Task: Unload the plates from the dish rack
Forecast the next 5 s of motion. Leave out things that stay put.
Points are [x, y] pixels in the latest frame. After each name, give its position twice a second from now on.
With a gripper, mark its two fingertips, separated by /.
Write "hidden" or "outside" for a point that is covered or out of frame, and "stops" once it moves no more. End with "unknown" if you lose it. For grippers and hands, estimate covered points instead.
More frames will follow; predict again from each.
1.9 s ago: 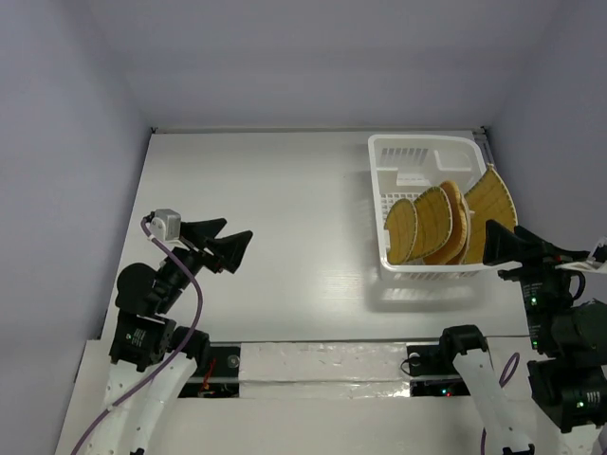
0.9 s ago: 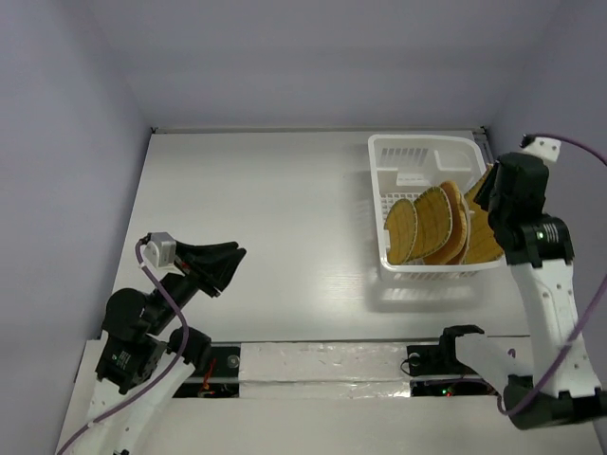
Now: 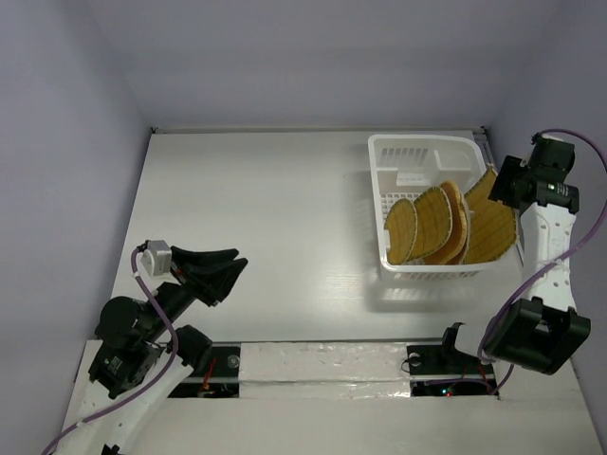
square green-edged bamboo plate: [489, 218] [482, 217] [486, 211] [510, 168] [500, 132] [359, 139] [264, 198] [268, 217] [272, 230] stops
left gripper: [237, 250]/[248, 261] [236, 253]/[246, 263] [236, 253]/[246, 263] [237, 252]/[247, 261] [239, 250]/[249, 260] [237, 245]/[248, 253] [231, 239]/[243, 245] stops
right gripper: [488, 198]/[509, 207] [487, 199]/[494, 203] [498, 195]/[503, 198] [525, 165]/[530, 168] [518, 137]/[522, 141] [387, 119]/[390, 122] [282, 177]/[285, 180] [289, 201]/[291, 204] [297, 221]/[302, 226] [303, 208]/[317, 211] [439, 209]/[453, 216]

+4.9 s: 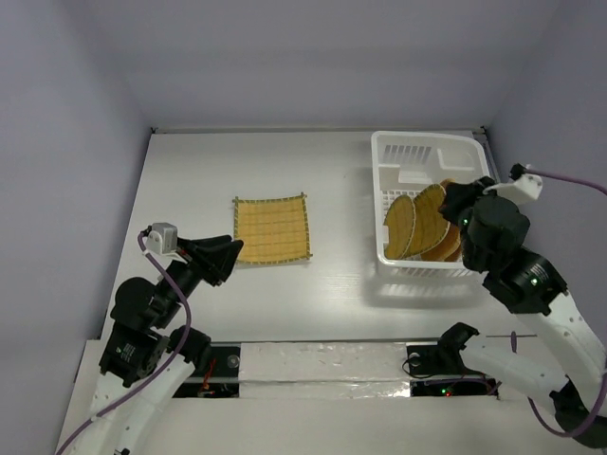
triangular orange wicker plate: [451, 225] [451, 225] [452, 225] [453, 225] [457, 224] [461, 224] [460, 223] [466, 217] [490, 186] [471, 173] [388, 185]
right gripper: [439, 209]/[453, 216] [439, 209]/[454, 216] [442, 208]/[457, 214] [449, 205]/[462, 211] [453, 201]/[465, 207] [458, 198]/[468, 204] [460, 203]/[468, 207] [468, 205]/[474, 208] [498, 193]/[504, 195] [486, 185]/[492, 188] [413, 184]/[417, 187]

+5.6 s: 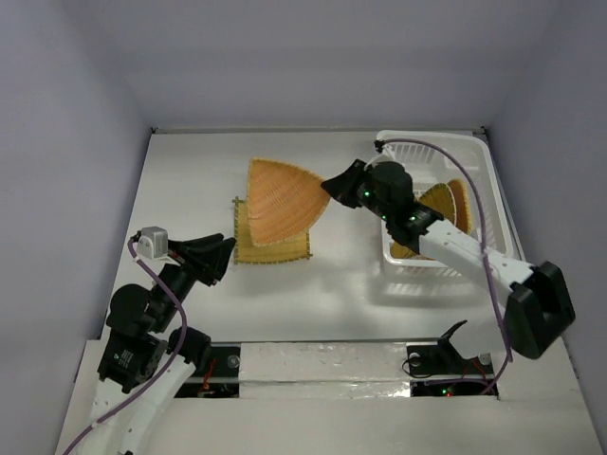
triangular orange wicker plate: [284, 201] [272, 218] [269, 228] stops
rounded square orange wicker plate: [450, 220] [450, 220] [450, 220] [450, 220] [450, 220] [450, 220] [450, 220] [450, 220] [451, 220] [454, 219] [482, 199]
right gripper: [321, 184]/[323, 187] [305, 204]/[308, 207] [300, 217]/[304, 220] [298, 214]/[312, 225] [307, 204]/[316, 217] [407, 208]/[416, 218] [456, 209]/[471, 218] [456, 208]/[473, 216] [457, 210]/[468, 215] [462, 209]/[468, 212] [489, 187]/[494, 191]

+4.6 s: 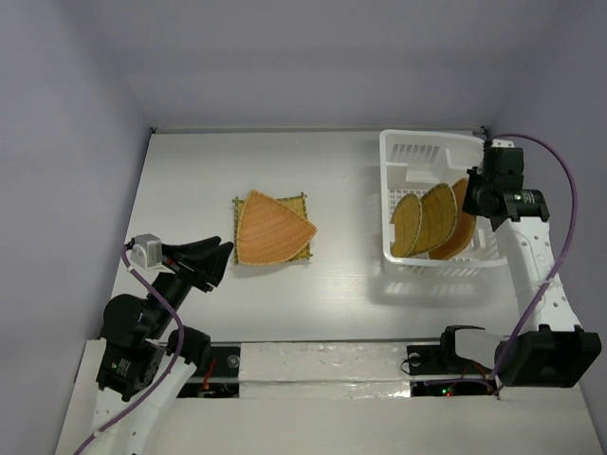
rounded square orange wicker plate: [454, 219] [485, 192] [472, 151] [321, 175] [266, 205] [267, 223] [267, 232] [271, 234] stops
right gripper: [463, 209]/[469, 211] [492, 183]/[498, 187] [483, 155]/[487, 159] [345, 159]/[348, 163] [290, 190]/[293, 193] [291, 210]/[294, 212] [291, 220]/[294, 223] [289, 220]/[306, 232] [288, 210]/[305, 220] [331, 188]/[333, 202] [444, 201]/[459, 212]

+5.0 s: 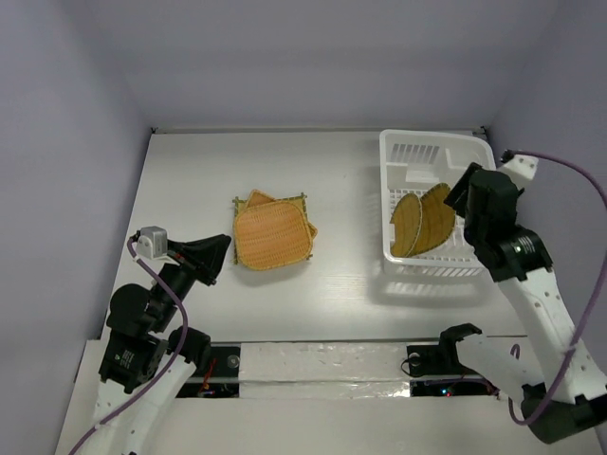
scoop-shaped green-edged bamboo plate: [433, 220] [433, 218] [434, 212] [461, 161] [311, 193] [254, 210] [263, 226] [267, 230] [273, 230] stops
right gripper: [444, 201]/[459, 212] [438, 214]/[446, 219] [442, 207]/[448, 210] [468, 173]/[473, 177] [337, 192]/[340, 195] [283, 211]/[285, 214] [288, 227]/[291, 229] [289, 231]/[295, 236] [289, 224]/[305, 232] [302, 224]/[315, 228] [381, 210]/[393, 219]

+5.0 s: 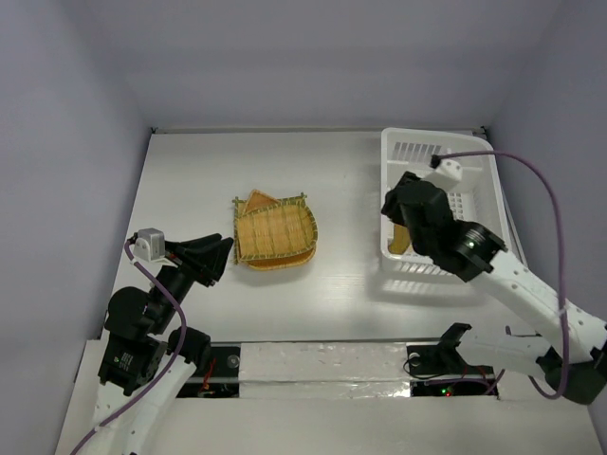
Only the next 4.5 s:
round green-edged bamboo plate: [404, 223] [404, 223] [402, 221] [415, 189] [349, 193] [284, 216] [275, 222] [277, 226] stops
right gripper: [381, 210]/[393, 219] [390, 219]/[402, 226] [392, 221]/[398, 224] [413, 201]/[418, 204] [361, 198]/[365, 201] [305, 212]/[308, 215] [294, 218]/[301, 222] [293, 221]/[307, 227] [321, 220]/[334, 228] [424, 225]/[434, 253]

